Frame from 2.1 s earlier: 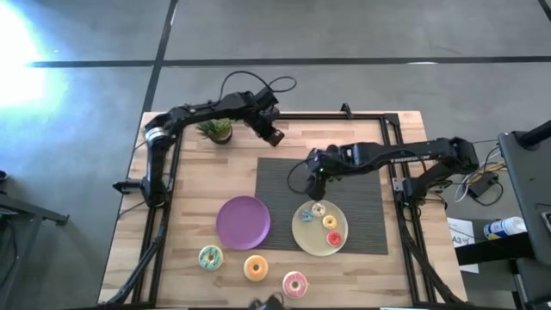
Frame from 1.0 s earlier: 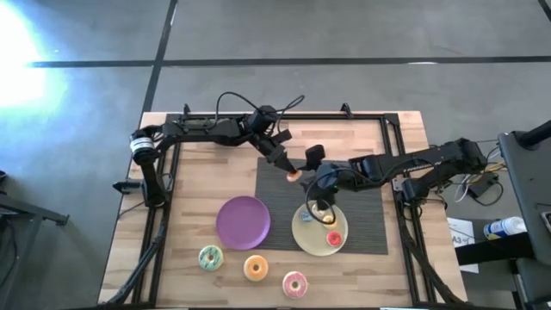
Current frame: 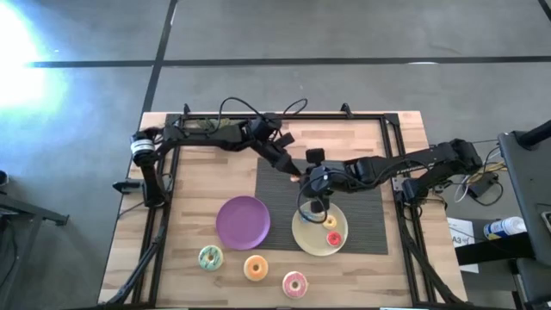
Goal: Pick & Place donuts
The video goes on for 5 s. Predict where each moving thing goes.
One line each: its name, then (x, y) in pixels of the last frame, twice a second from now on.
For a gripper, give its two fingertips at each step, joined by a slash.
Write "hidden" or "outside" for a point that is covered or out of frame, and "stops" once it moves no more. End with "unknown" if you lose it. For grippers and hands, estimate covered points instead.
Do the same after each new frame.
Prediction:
small red-iced donut: (296, 177) (315, 214) (311, 226) (298, 237) (301, 237) (308, 233) hidden hidden (311, 232) stops
robot's left gripper: (299, 171)/(300, 172) (291, 157)/(293, 164) (275, 174)/(278, 181) (272, 176)/(275, 183) (268, 178)/(271, 185) (267, 178)/(270, 185) (260, 179)/(263, 186) (221, 193)/(223, 201) (204, 234)/(206, 242) (204, 247)/(207, 253) (208, 254)/(211, 260)
robot's right gripper: (298, 181)/(298, 179) (316, 216)/(316, 216) (310, 227)/(310, 226) (302, 238)/(302, 237) (302, 230)/(302, 230) (305, 232)/(305, 231) (307, 234)/(309, 228) (306, 223)/(306, 213) (303, 222)/(302, 210) stops

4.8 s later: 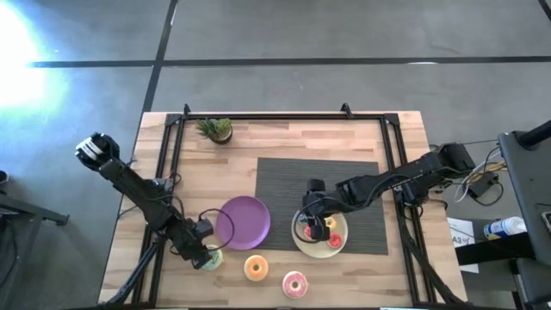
mint green striped donut: (210, 257) (210, 257) (225, 229) (230, 233) (232, 233) (232, 232) (232, 232) hidden (232, 232) stops
white striped donut with orange underside: (256, 268) (256, 268) (256, 268) (256, 268) (256, 268) (256, 268) (256, 268) (266, 256) (278, 233) (269, 225) (256, 222)
robot's left gripper: (205, 253)/(208, 259) (209, 255)/(211, 258) (222, 227)/(222, 227) (230, 225)/(232, 230) (235, 224)/(235, 232) (259, 253)/(256, 262) (261, 259)/(258, 267) (267, 254)/(267, 254) (284, 223)/(284, 223) (272, 217)/(272, 217) (258, 216)/(258, 216)
robot's right gripper: (301, 220)/(300, 209) (301, 220)/(300, 208) (301, 220)/(300, 208) (301, 220)/(301, 208) (301, 220)/(301, 208) (319, 219)/(319, 207) (327, 216)/(326, 204) (326, 224)/(324, 211) (307, 236)/(302, 223) (283, 230)/(279, 217) (264, 226)/(260, 214)

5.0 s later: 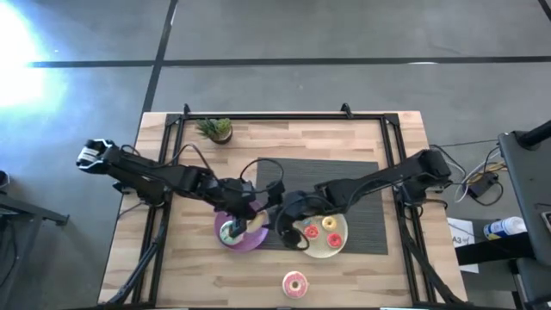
white striped donut with orange underside: (256, 222) (245, 216) (245, 217) (244, 206) stops
large pink donut: (294, 284) (294, 284) (294, 284) (294, 284) (294, 284) (294, 284) (294, 284) (294, 284) (295, 285) (278, 261) (255, 233)
robot's left gripper: (258, 216)/(258, 216) (243, 201)/(244, 207) (213, 167)/(219, 177) (206, 170)/(212, 180) (206, 177)/(212, 186) (242, 200)/(245, 210) (275, 245)/(277, 256) (292, 265)/(294, 276) (293, 272)/(295, 283) (280, 257)/(280, 257) (251, 227)/(251, 228)
robot's right gripper: (264, 226)/(260, 214) (252, 215)/(251, 212) (248, 218)/(249, 215) (247, 212)/(249, 205) (253, 211)/(256, 202) (284, 220)/(282, 209) (320, 234)/(318, 221) (343, 244)/(341, 231) (346, 246)/(345, 232) (344, 243)/(343, 230) (339, 236)/(339, 223)

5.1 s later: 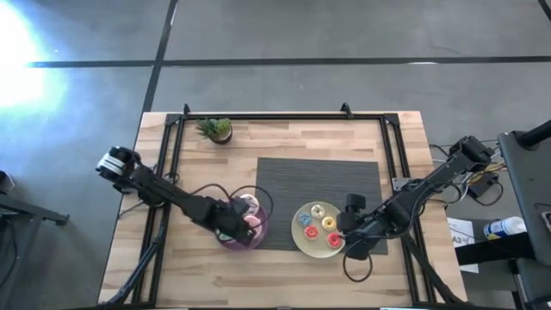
robot's left gripper: (248, 226)/(248, 226) (238, 218)/(243, 222) (235, 216)/(240, 222) (229, 194)/(235, 198) (261, 194)/(260, 201) (226, 180)/(223, 186) (213, 171)/(211, 178) (214, 172)/(213, 178) (216, 173)/(216, 181) stops
robot's right gripper: (338, 236)/(339, 223) (337, 236)/(337, 222) (337, 234)/(337, 220) (337, 220)/(338, 207) (336, 223)/(334, 210) (349, 205)/(347, 195) (347, 208)/(345, 198) (346, 212)/(345, 201) (346, 213)/(345, 202) (346, 213)/(345, 202) (345, 209)/(343, 197)

